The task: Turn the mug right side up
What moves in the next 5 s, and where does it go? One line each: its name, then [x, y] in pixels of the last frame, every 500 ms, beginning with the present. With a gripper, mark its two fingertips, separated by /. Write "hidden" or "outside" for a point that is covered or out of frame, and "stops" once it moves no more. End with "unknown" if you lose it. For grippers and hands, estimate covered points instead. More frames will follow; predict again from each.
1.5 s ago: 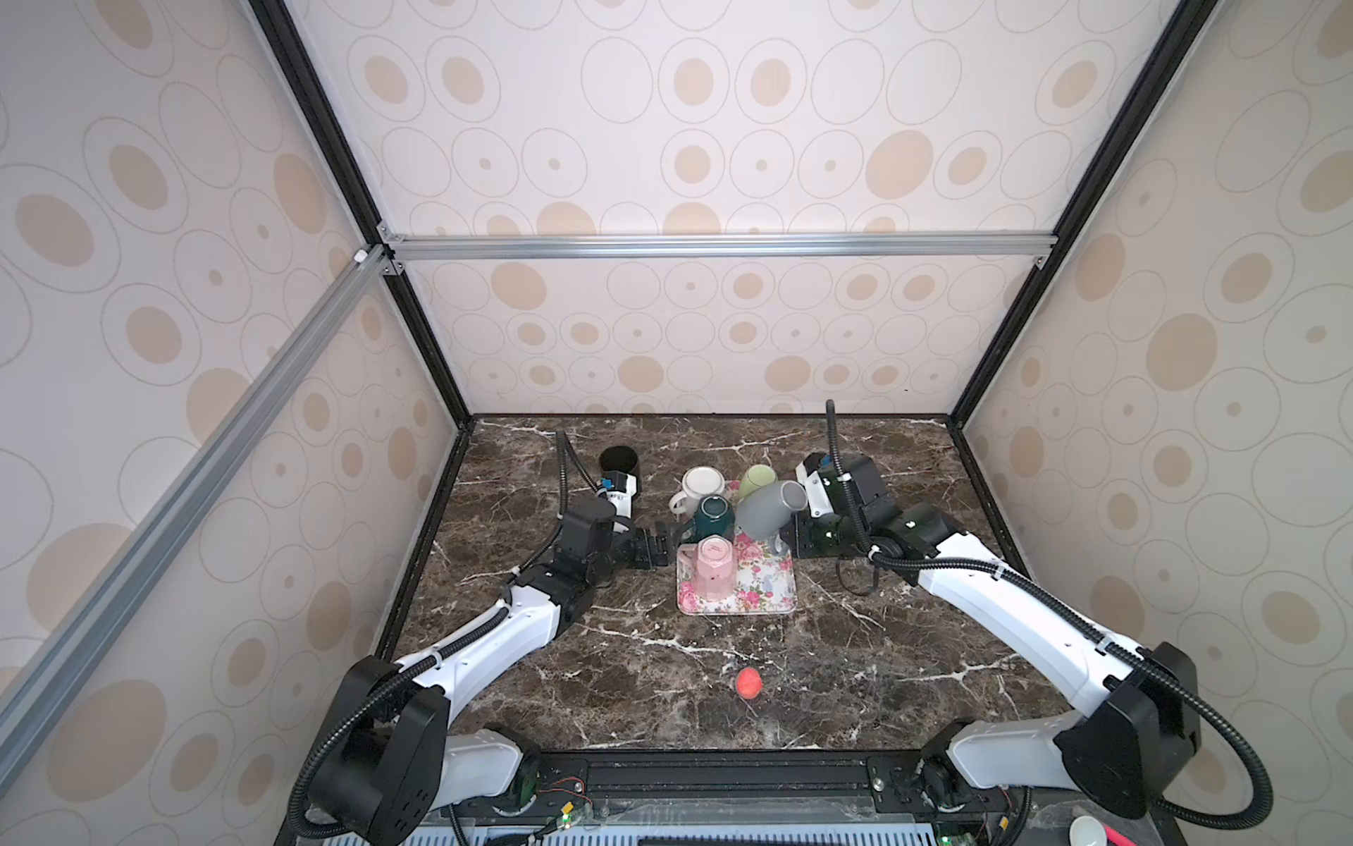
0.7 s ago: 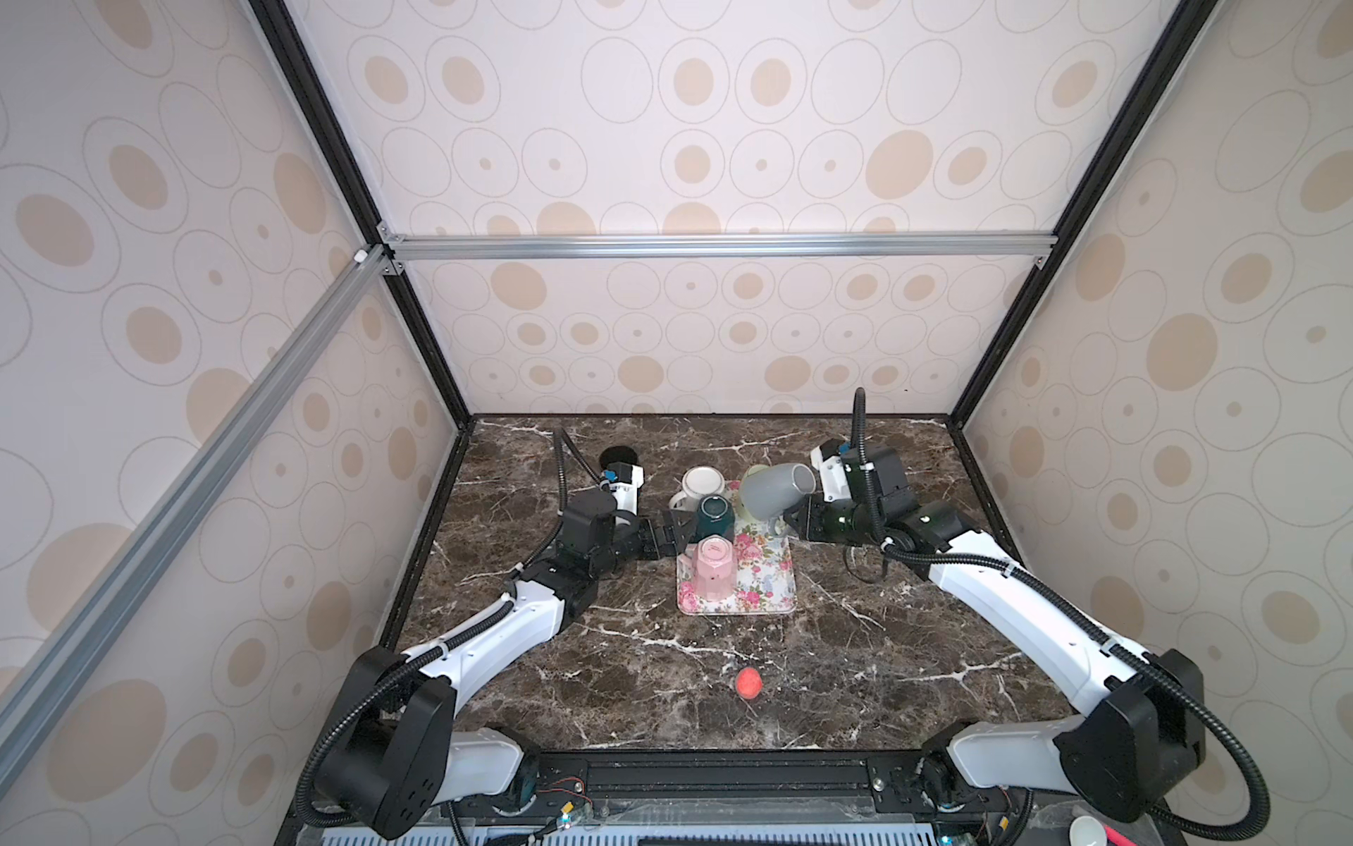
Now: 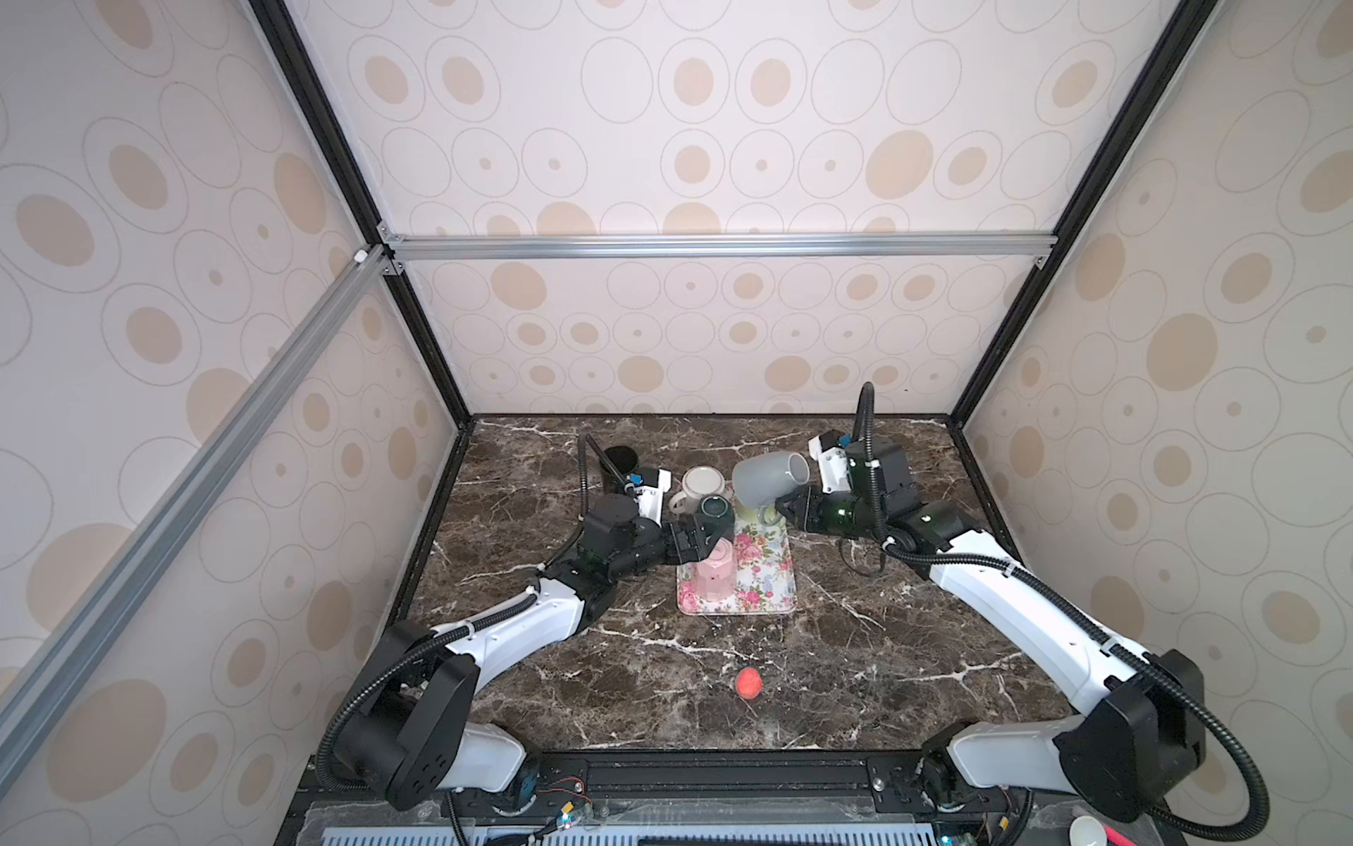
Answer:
gray mug: [769, 482] [762, 481] [754, 480] [749, 480] [748, 480] [751, 476] [750, 474] stops
robot's left gripper: [691, 527]/[726, 524] [711, 521]/[744, 518] [723, 518]/[756, 516] [729, 511]/[759, 510] [731, 511]/[758, 510] [735, 510]/[758, 509] [738, 509]/[757, 507] [742, 511]/[758, 507] [742, 511]/[756, 507] [740, 509]/[749, 505] [737, 509]/[744, 506]
robot's right gripper: [774, 501]/[779, 502] [763, 504]/[767, 504] [756, 504]/[760, 505] [753, 505]/[757, 506] [753, 505]/[756, 506] stops

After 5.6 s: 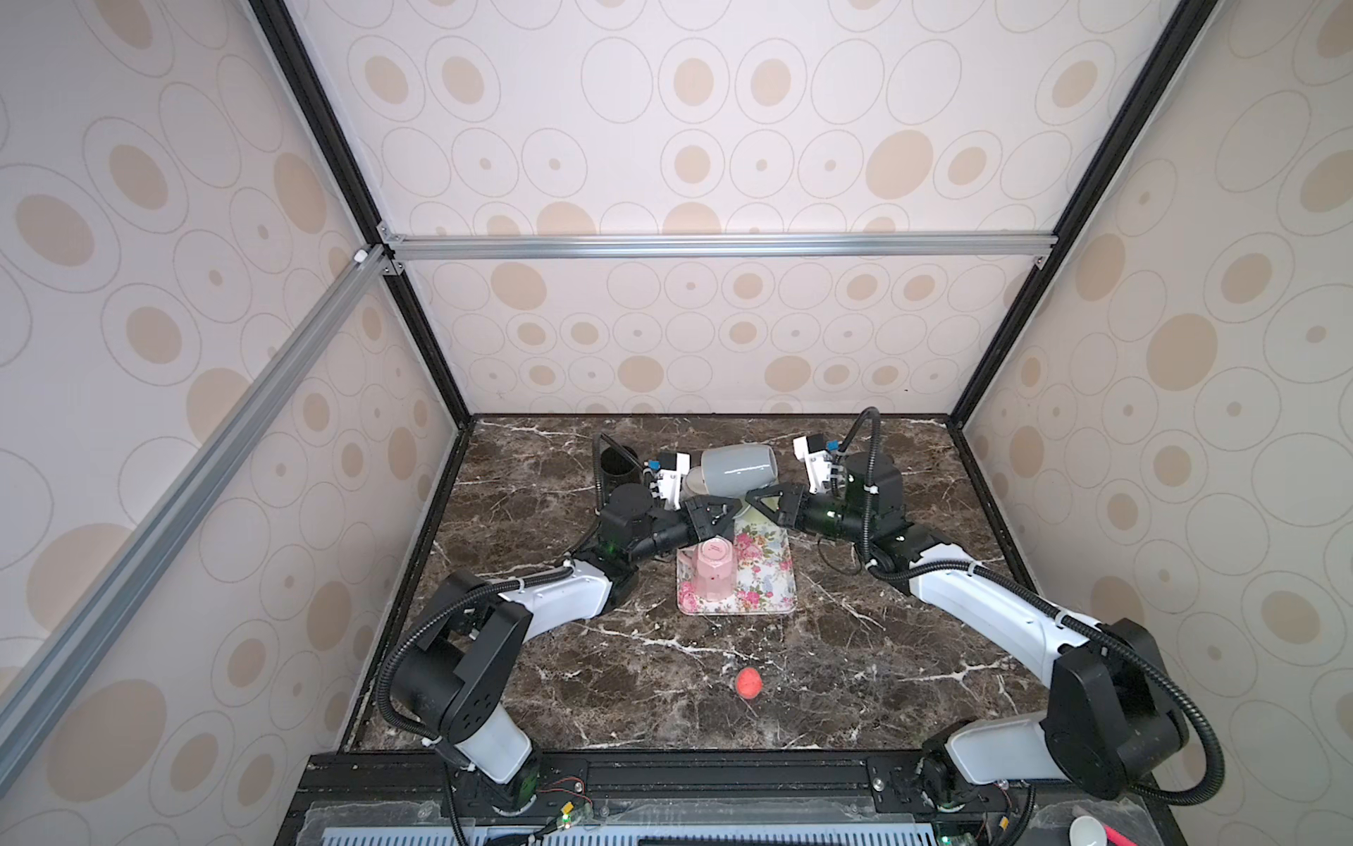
gray mug: [738, 472] [743, 471] [748, 470] [747, 465] [683, 437] [592, 424] [563, 451] [562, 471] [570, 479] [582, 482] [584, 482]
robot's left gripper: [738, 508]/[742, 506] [740, 509]/[745, 508] [745, 511]/[749, 509] [740, 495]/[744, 493] [690, 473]/[695, 470] [582, 441]/[590, 438] [553, 476]/[561, 474] [559, 495]/[566, 493] [565, 500]/[572, 499] [577, 506]/[584, 505] [568, 497]/[592, 493]
robot's right gripper: [745, 496]/[748, 497] [745, 497]/[751, 499] [748, 497]/[762, 502] [766, 493]/[789, 498] [786, 496]/[813, 502] [793, 508]/[822, 512] [797, 513]/[828, 516] stops

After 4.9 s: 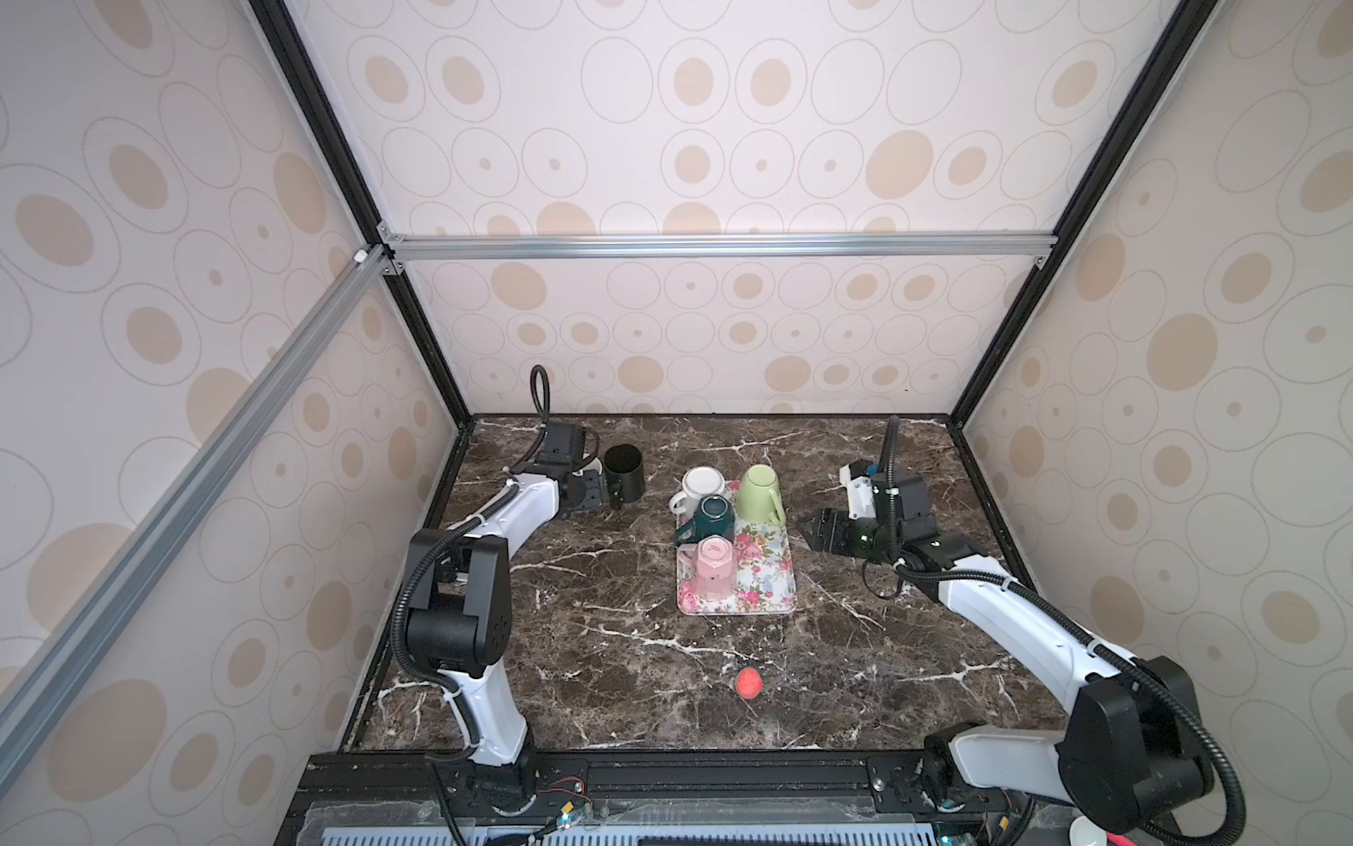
robot's left gripper: [569, 496]/[590, 494] [560, 492]/[599, 488] [543, 494]/[597, 490] [579, 529]/[629, 526] [588, 542]/[636, 537] [605, 534]/[651, 529] [613, 518]/[659, 514] stops
robot's right gripper: [797, 521]/[828, 525] [795, 525]/[826, 530] [791, 535]/[821, 540] [778, 519]/[808, 522] [766, 509]/[789, 507] [770, 515]/[786, 512] [768, 506]/[784, 502] [761, 505]/[773, 500] stops

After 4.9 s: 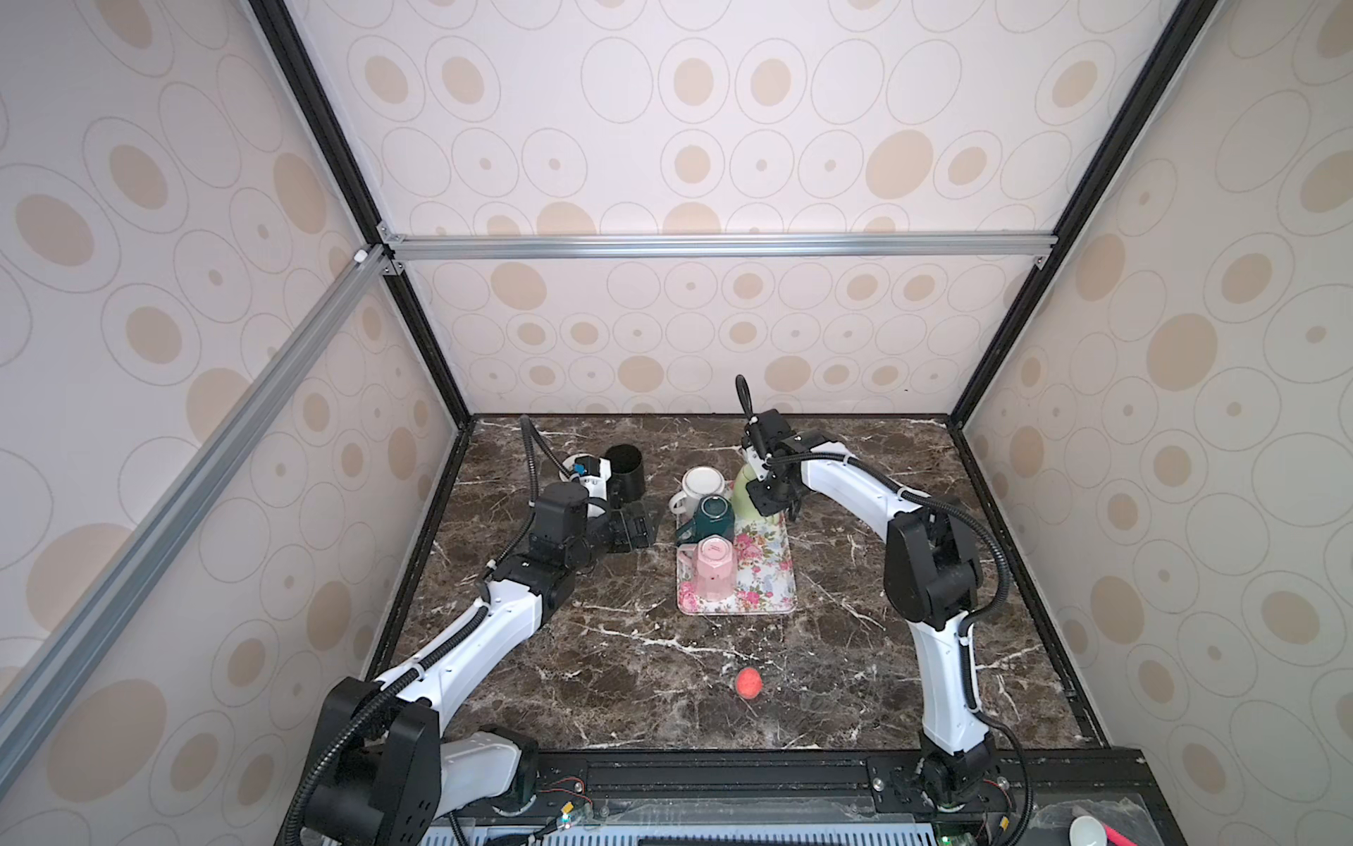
light green mug: [755, 493] [755, 493] [755, 493] [755, 493] [755, 495] [755, 489] [756, 479] [757, 470] [757, 464] [763, 467] [772, 476]
robot's left gripper: [618, 513]/[663, 510] [618, 514]/[663, 510] [619, 513]/[663, 510] [620, 514]/[664, 510] [622, 515]/[665, 511] [623, 517]/[666, 512] [626, 517]/[669, 512] [629, 517]/[671, 512] [639, 518]/[680, 513] [667, 524]/[706, 521] [692, 526]/[729, 524]

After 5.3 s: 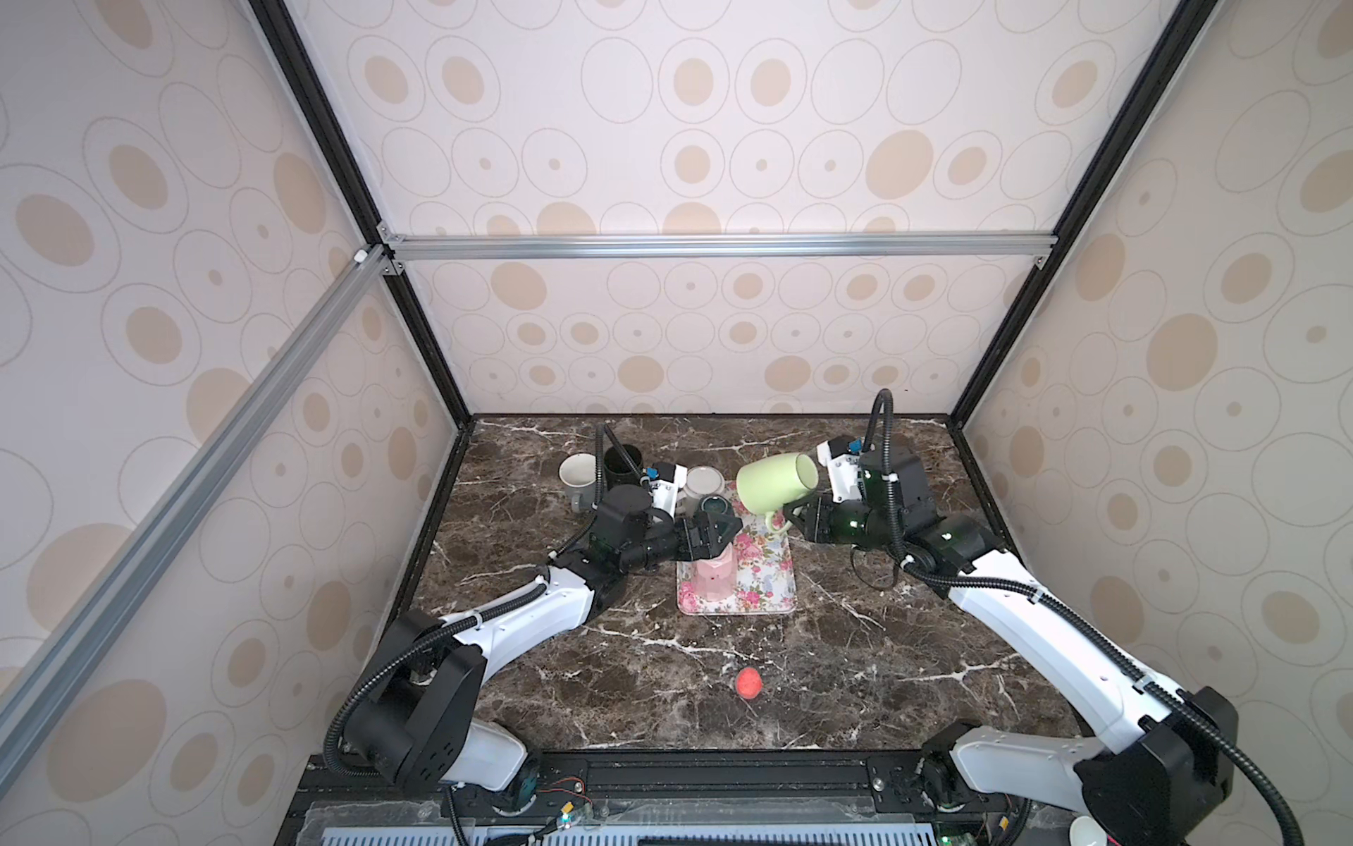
robot's left gripper: [705, 526]/[741, 524] [722, 526]/[752, 520] [732, 520]/[758, 513] [740, 514]/[763, 508] [751, 505]/[766, 500] [752, 499]/[760, 496] [753, 503]/[758, 501] [753, 508]/[757, 507] stops

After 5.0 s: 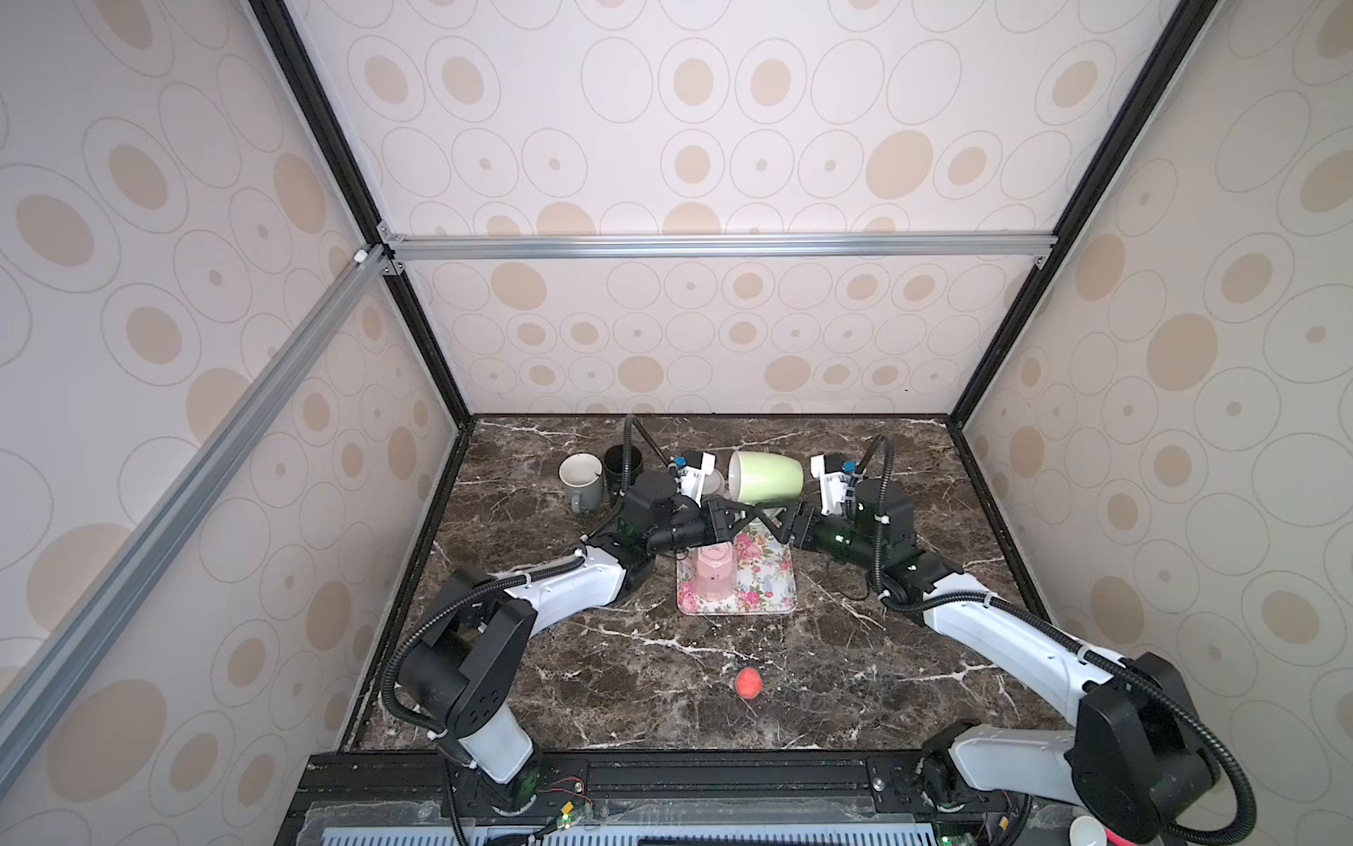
light green mug: [765, 480] [762, 483] [756, 478] [722, 451] [650, 434] [573, 440] [529, 459] [515, 475] [524, 484] [537, 487] [543, 486]
robot's left gripper: [753, 514]/[757, 513] [747, 517]/[751, 516] [745, 511]/[749, 510] [718, 482]/[722, 480] [641, 460]/[646, 458] [564, 472]/[570, 469] [516, 487]/[522, 483] [509, 498]/[515, 495] [518, 507]/[524, 504] [537, 504]/[544, 501] [539, 508]/[546, 505]
robot's right gripper: [753, 508]/[773, 511] [762, 512]/[791, 514] [776, 514]/[810, 516] [790, 528]/[831, 530] [796, 544]/[841, 545] [801, 561]/[847, 560] [805, 564]/[852, 562] [803, 574]/[849, 572] [800, 580]/[845, 578] stops

